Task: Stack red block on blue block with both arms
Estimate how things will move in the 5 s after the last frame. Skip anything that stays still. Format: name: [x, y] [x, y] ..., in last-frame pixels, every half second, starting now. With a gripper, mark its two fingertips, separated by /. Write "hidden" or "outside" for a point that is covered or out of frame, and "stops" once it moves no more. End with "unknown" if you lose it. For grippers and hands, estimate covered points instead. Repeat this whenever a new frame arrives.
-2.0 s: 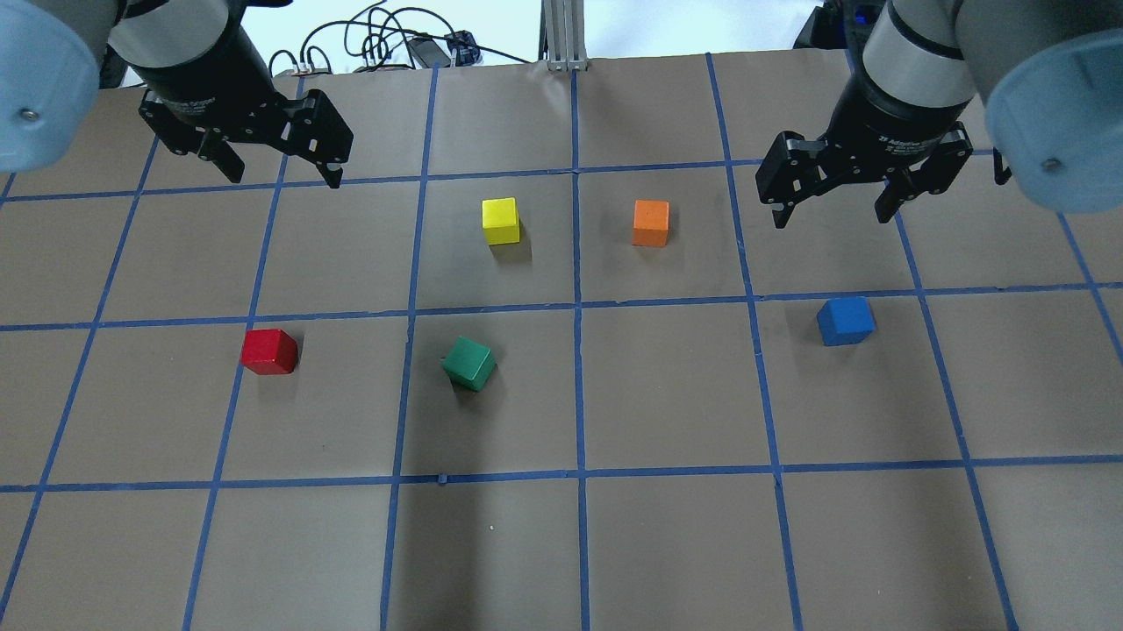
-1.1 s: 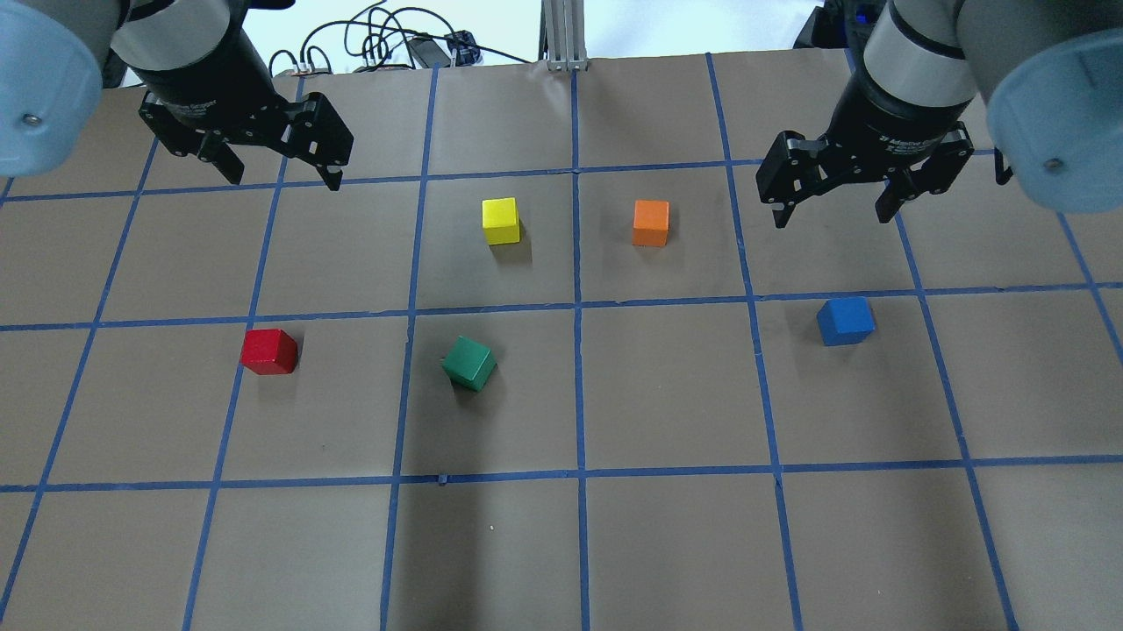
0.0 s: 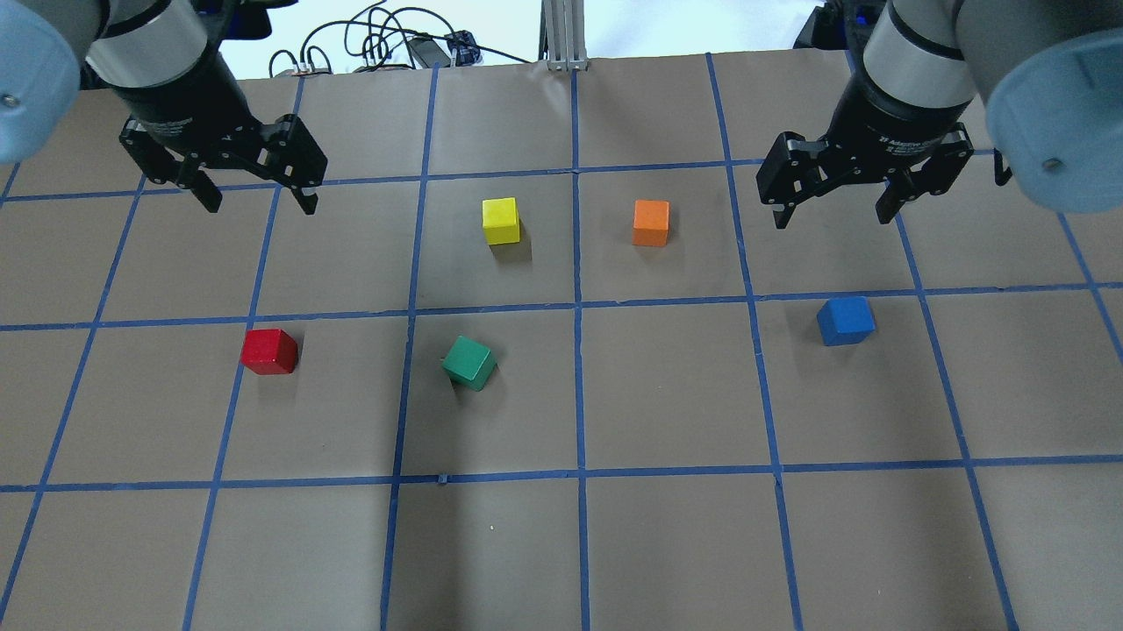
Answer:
red block: [269, 352] [269, 352] [269, 352] [269, 352] [267, 351] [266, 349] [296, 322] [367, 283] [499, 274] [574, 293] [582, 298]
robot's left gripper: [221, 206]/[309, 207] [176, 261]/[250, 259] [211, 320]/[274, 323] [228, 323]/[286, 330] [237, 338]/[295, 342] [246, 354]/[298, 356] [258, 328]/[294, 331] [360, 273]/[399, 272] [504, 276]/[541, 273] [554, 293]/[589, 289] [548, 288]/[597, 282]
robot's right gripper: [781, 220]/[875, 217] [781, 226]/[874, 223] [784, 232]/[879, 229] [782, 241]/[876, 237] [781, 244]/[874, 240] [781, 243]/[874, 239] [782, 243]/[875, 239] [794, 241]/[887, 239] stops

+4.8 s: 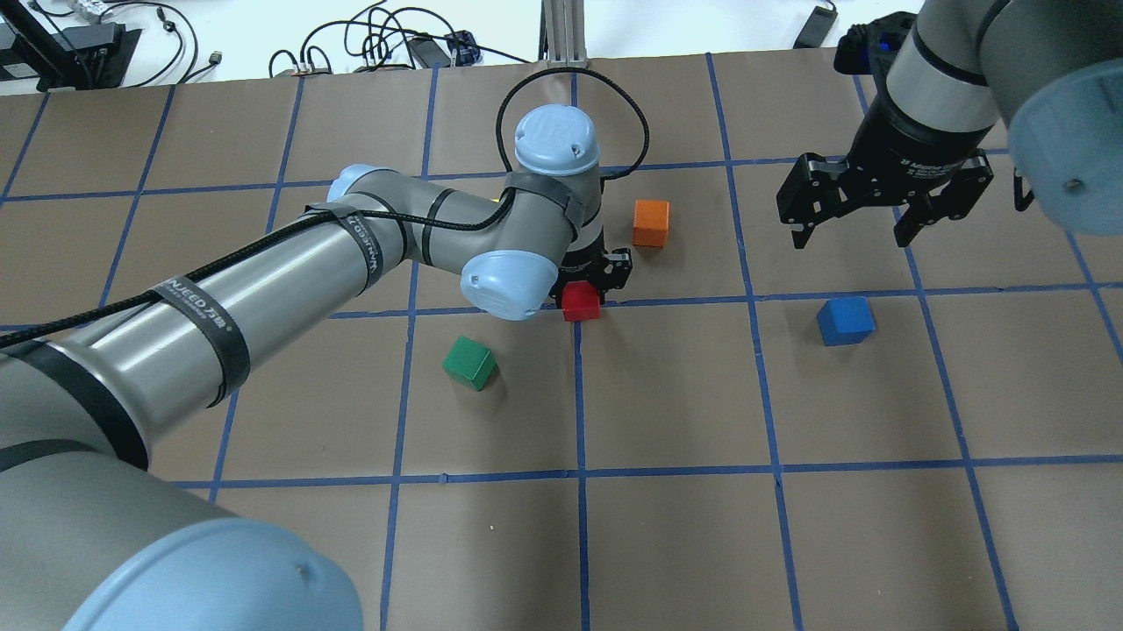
red block: [581, 300] [583, 296] [583, 296] [583, 296] [583, 296] [583, 296] [583, 296] [583, 296] [582, 297] [596, 291] [665, 250]
robot's left gripper: [556, 297]/[594, 293] [514, 256]/[579, 246] [387, 200]/[463, 195] [279, 183]/[366, 187] [230, 181]/[320, 187] [222, 184]/[313, 188] [219, 182]/[309, 190] [220, 178]/[310, 186] [222, 179]/[312, 186] [228, 180]/[317, 186] [235, 188]/[324, 195]
robot's right gripper: [799, 240]/[893, 240] [798, 249]/[890, 248] [787, 255]/[879, 255] [714, 242]/[794, 233] [604, 262]/[671, 243] [563, 298]/[624, 276] [555, 313]/[612, 292] [551, 313]/[607, 291] [548, 304]/[603, 284] [561, 303]/[593, 289] [582, 267]/[618, 254]

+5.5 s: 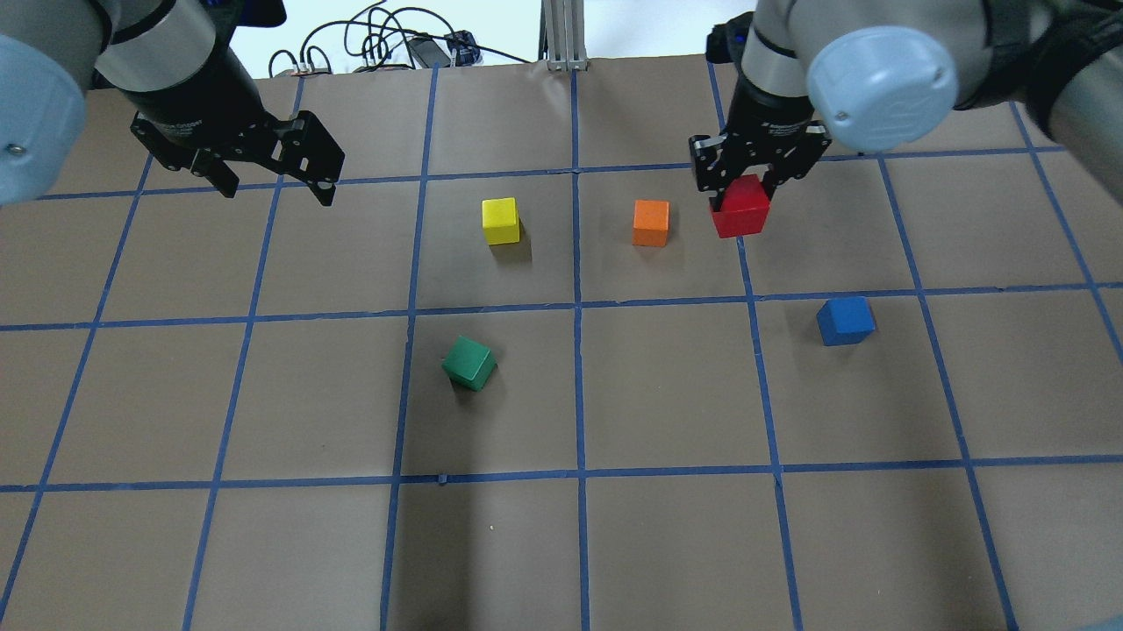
red block: [739, 207] [817, 230] [872, 253] [870, 277] [865, 291] [862, 296] stops
robot's left gripper: [238, 190]/[326, 196] [232, 182]/[321, 187] [239, 167]/[327, 172] [251, 165]/[337, 175] [252, 162]/[338, 172] [253, 162]/[340, 173] [250, 162]/[337, 173] stops
robot's right gripper: [715, 206]/[758, 201] [827, 218]/[872, 217] [852, 254]/[894, 251] [847, 274]/[887, 271] [841, 290]/[881, 287] [841, 290]/[880, 285] [840, 296]/[879, 291] [840, 298]/[879, 294] [836, 298]/[884, 292] [838, 279]/[907, 270] [856, 219]/[936, 210]

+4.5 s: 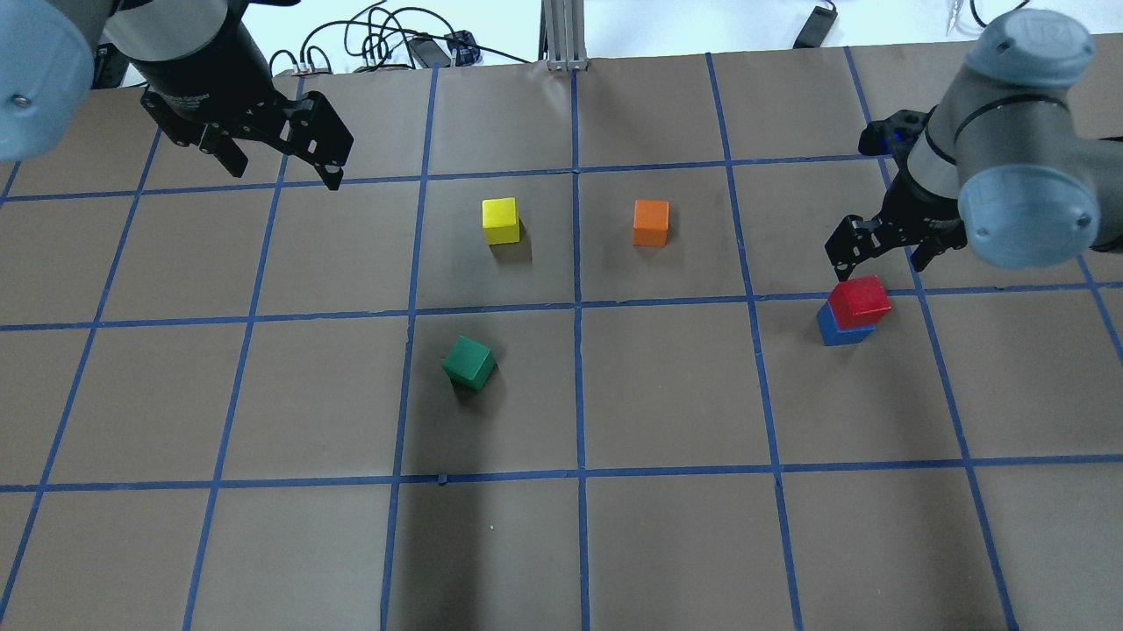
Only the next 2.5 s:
robot's right gripper: [840, 275]/[910, 267] [853, 217]/[934, 207] [811, 212]/[897, 201] [797, 214]/[888, 203] [802, 203]/[896, 191] [790, 202]/[882, 193]

